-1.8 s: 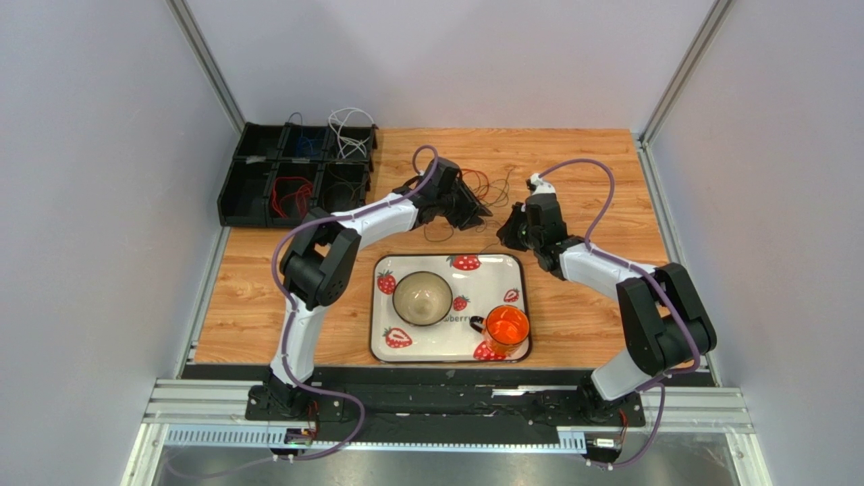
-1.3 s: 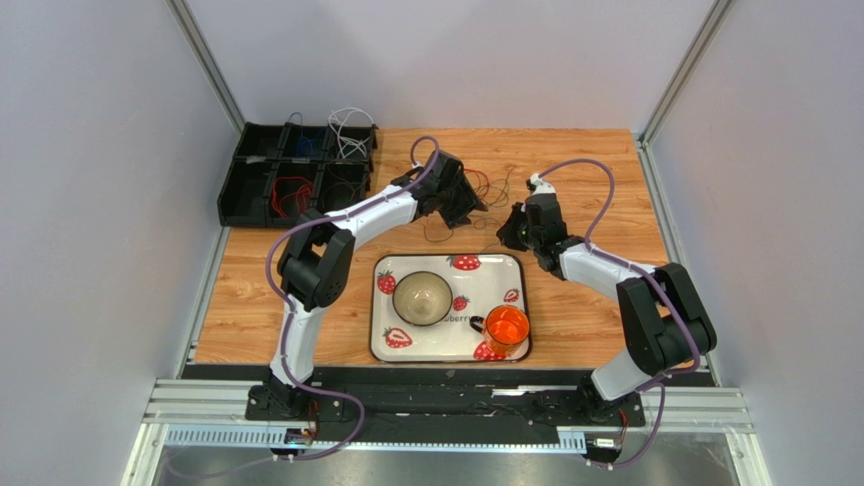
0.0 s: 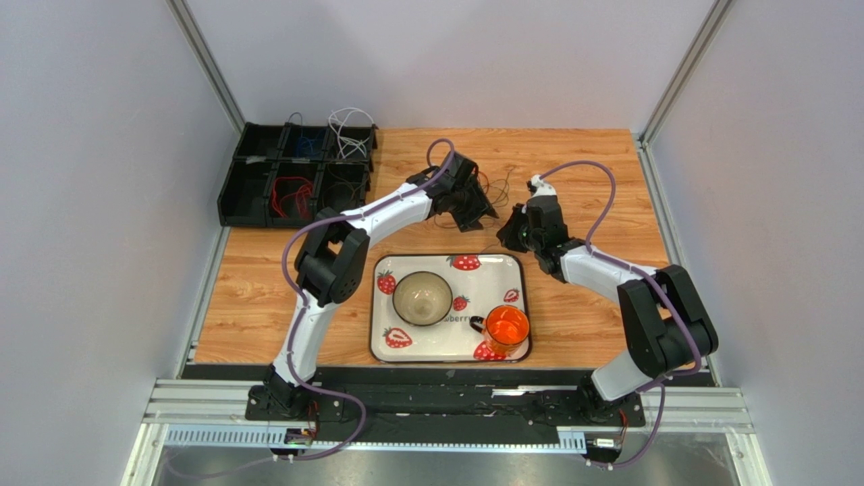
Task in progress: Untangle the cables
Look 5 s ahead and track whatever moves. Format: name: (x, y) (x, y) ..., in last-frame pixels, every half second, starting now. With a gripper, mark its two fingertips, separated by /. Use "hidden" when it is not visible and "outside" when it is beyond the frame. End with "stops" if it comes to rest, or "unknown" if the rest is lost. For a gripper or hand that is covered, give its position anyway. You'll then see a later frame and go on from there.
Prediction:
thin black cable: (466, 224) (464, 212) (421, 185) (349, 129) (301, 141) (277, 127) (263, 114) (273, 121) (273, 126) (270, 140) (270, 140)
robot's left gripper: (484, 227)/(498, 217) (487, 217)/(487, 217) (432, 158)/(432, 158) (341, 101)/(341, 101) (280, 100)/(280, 100) (259, 87)/(259, 87) (246, 77)/(246, 77) (257, 94)/(257, 94) (254, 98)/(259, 96) (247, 104)/(266, 93) (306, 99)/(326, 87)

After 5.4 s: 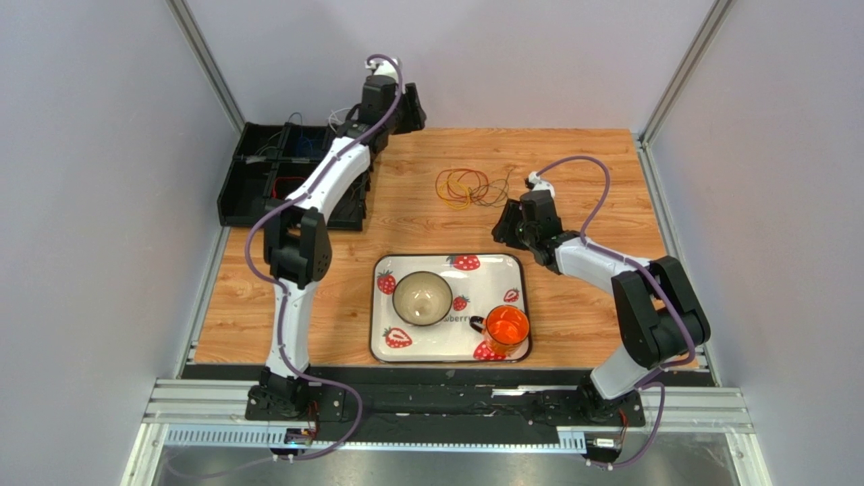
thin dark brown cable: (491, 190) (491, 190) (491, 190) (491, 190) (491, 190) (489, 190) (468, 197) (466, 198) (465, 195) (467, 177) (431, 193)
yellow cable: (460, 190) (460, 190) (460, 190) (460, 190) (460, 190) (455, 198) (432, 214) stops
red cable: (462, 185) (462, 185) (462, 185) (462, 185) (462, 185) (459, 188) (437, 204) stops
robot's left gripper: (404, 118)/(422, 115) (424, 161)/(436, 160) (429, 166)/(440, 167) (450, 172)/(466, 178) (458, 180)/(458, 180) (443, 202)/(443, 202) (416, 213)/(416, 213) (381, 202)/(405, 208) (344, 249)/(372, 256) (347, 245)/(373, 253) (376, 213)/(397, 221)
robot's right gripper: (494, 231)/(507, 235) (493, 230)/(507, 234) (493, 230)/(506, 233) (493, 230)/(506, 233) (493, 231)/(507, 235) (494, 232)/(507, 236) (484, 206)/(499, 209) (479, 205)/(494, 209) (481, 210)/(482, 211) (487, 187)/(487, 187) (455, 195)/(455, 195)

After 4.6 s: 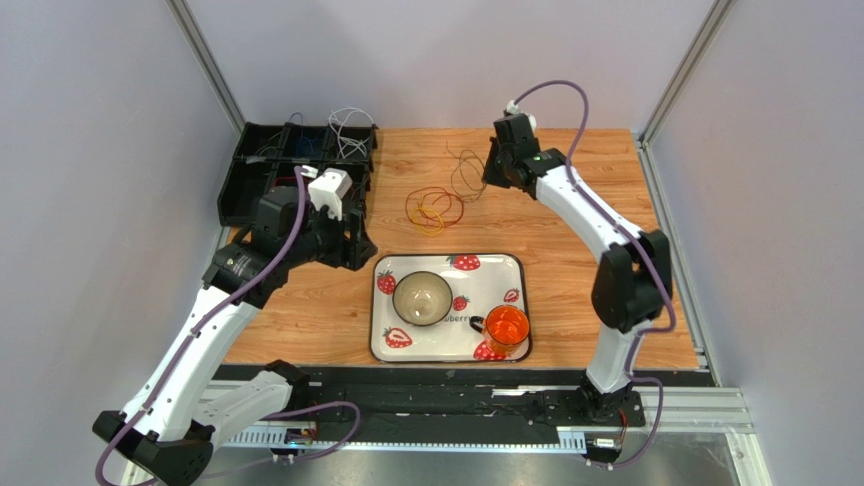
thin dark brown cable: (467, 174) (424, 197) (419, 217) (412, 219) (370, 192) (295, 165) (273, 145) (266, 140) (266, 141) (266, 142) hidden
robot's left gripper: (350, 241)/(377, 249) (379, 207)/(398, 214) (396, 199)/(408, 202) (405, 203)/(405, 203) (364, 176)/(364, 176) (300, 166)/(300, 166) (252, 158)/(252, 158) (224, 163)/(224, 163) (205, 157)/(238, 155) (213, 145)/(248, 142) (255, 139)/(294, 131)
robot's right gripper: (487, 179)/(487, 179) (450, 200)/(450, 200) (433, 213)/(433, 213) (425, 214)/(434, 214) (464, 243)/(494, 246) (478, 270)/(505, 273) stops

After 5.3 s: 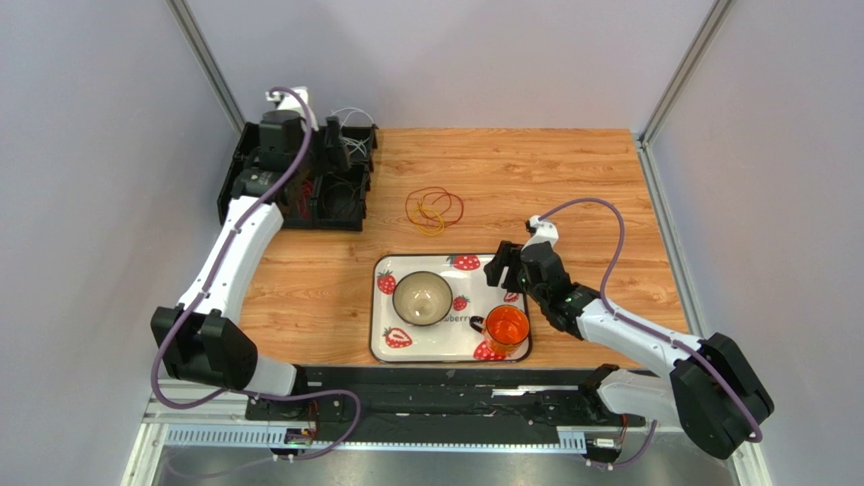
yellow cable: (432, 215) (432, 215) (432, 215) (432, 215) (432, 215) (432, 215) (432, 215) (432, 215) (432, 213) (430, 175) (413, 148)
red cable: (435, 207) (435, 207) (435, 207) (435, 207) (435, 207) (435, 207) (435, 207) (435, 207) (435, 207) (441, 205) (419, 222)
robot's left gripper: (310, 157)/(346, 153) (378, 186)/(408, 187) (397, 185)/(427, 189) (401, 192)/(430, 198) (405, 203)/(430, 208) (407, 205)/(429, 210) (416, 207)/(427, 209) (421, 211)/(426, 212) (422, 210)/(422, 210) (414, 153)/(414, 153) (409, 125)/(409, 125)

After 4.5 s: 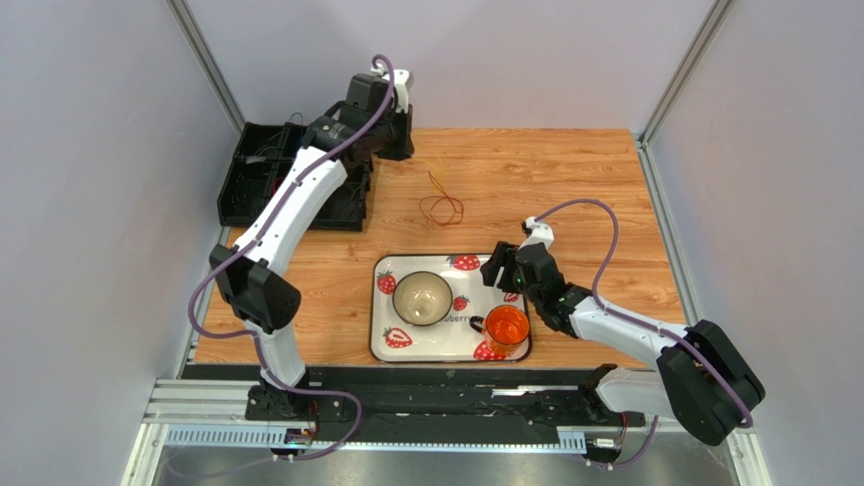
yellow cable: (429, 171) (411, 146) (416, 151) (418, 152) (420, 153) (344, 113) (304, 115) (282, 140) (281, 130) (268, 111) (270, 127)
red cable: (441, 205) (417, 223) (409, 235) (409, 235) (414, 229) (452, 207) (467, 197) (456, 209) stops
robot's left gripper: (413, 150)/(413, 150) (406, 123)/(406, 123) (404, 134)/(404, 134) (405, 137)/(405, 137) (408, 139)/(408, 139) (324, 84)/(324, 84) (282, 105)/(282, 105) (256, 119)/(256, 119) (260, 114)/(260, 114) (241, 96)/(241, 96) (235, 122)/(251, 95)
robot's right gripper: (481, 269)/(505, 272) (480, 269)/(503, 272) (450, 259)/(475, 254) (424, 237)/(447, 228) (435, 215)/(435, 215) (476, 204)/(476, 204) (485, 207)/(485, 207) (482, 212)/(482, 212) stops

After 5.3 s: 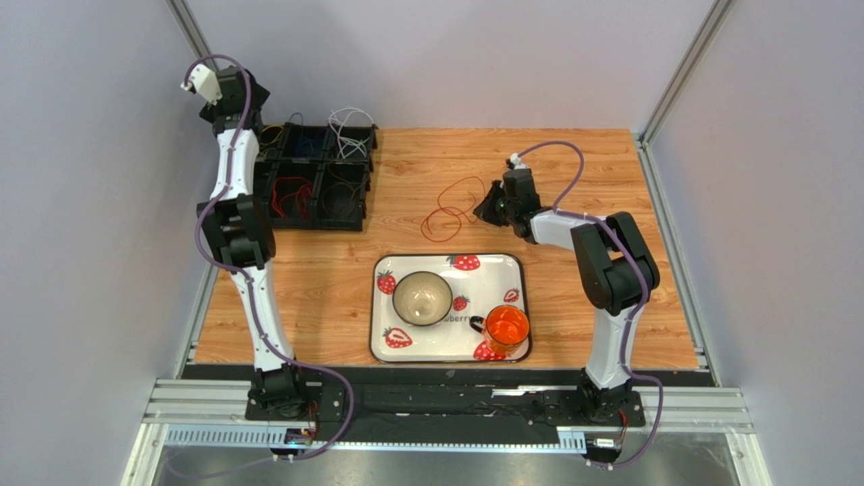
red cable: (452, 211) (438, 213) (422, 217) (406, 229) (398, 238) (397, 240) (398, 240) (398, 240) (398, 240) (406, 238) (412, 235)
robot's left gripper: (234, 120)/(251, 93) (259, 113)/(284, 93) (374, 128)/(406, 132) (374, 192)/(399, 193) (354, 201)/(382, 202) (368, 211)/(400, 214) (378, 214)/(405, 223) (381, 223)/(402, 231) (386, 227)/(401, 233) (395, 229)/(395, 229) (400, 228)/(400, 228)
robot's right gripper: (477, 211)/(477, 211) (469, 212)/(470, 212) (440, 214)/(440, 214) (424, 222)/(425, 221) (403, 240)/(413, 232) (444, 221)/(458, 218) (473, 205)/(485, 207) (481, 207)/(491, 209) stops

